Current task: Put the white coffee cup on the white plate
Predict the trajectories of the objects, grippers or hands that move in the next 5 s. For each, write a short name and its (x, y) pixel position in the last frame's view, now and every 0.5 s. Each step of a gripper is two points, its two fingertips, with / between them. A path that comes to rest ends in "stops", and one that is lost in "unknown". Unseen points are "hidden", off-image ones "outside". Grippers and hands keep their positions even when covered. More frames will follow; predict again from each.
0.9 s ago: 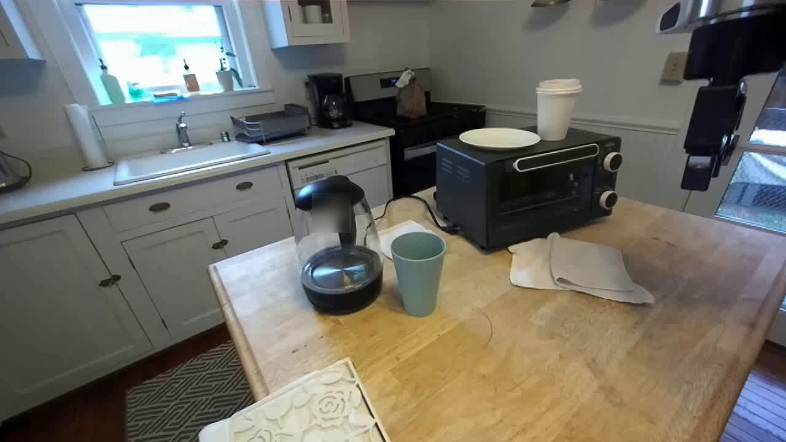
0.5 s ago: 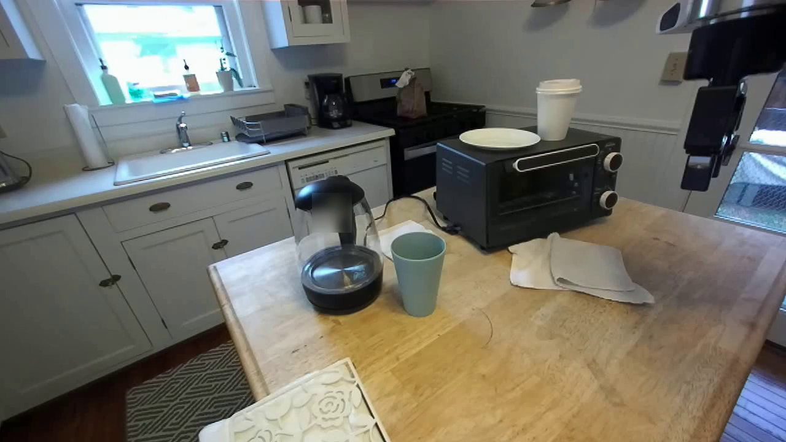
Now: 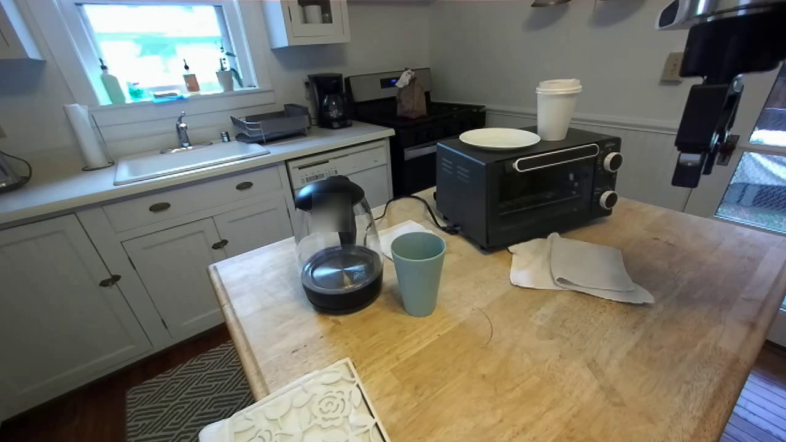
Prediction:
gripper: (699, 172)/(684, 185) (648, 106)/(615, 115) (632, 52)/(589, 58) (611, 52)/(567, 55) (633, 60)/(587, 61) (634, 59)/(588, 56) (626, 73)/(584, 71) (611, 79)/(574, 77) (606, 75)/(572, 73) (597, 77)/(568, 76) (591, 76)/(563, 74)

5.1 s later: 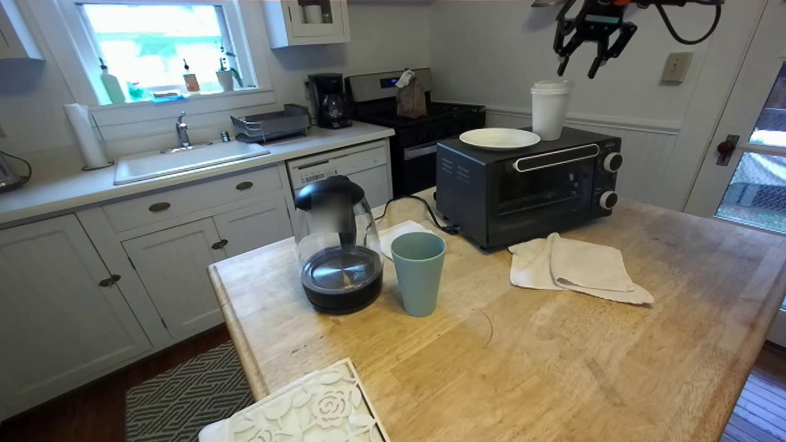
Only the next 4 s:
white coffee cup: (549, 109) (549, 109) (549, 109) (551, 109) (554, 109) (527, 103) (501, 96) (503, 105) (504, 110)
gripper: (590, 77)/(562, 75) (588, 83)/(560, 81) (589, 83)/(562, 81) (579, 85)/(568, 84) (574, 83)/(572, 83) (557, 53)/(556, 53) (521, 68)/(520, 68) (523, 76)/(522, 76) (523, 87)/(519, 87)

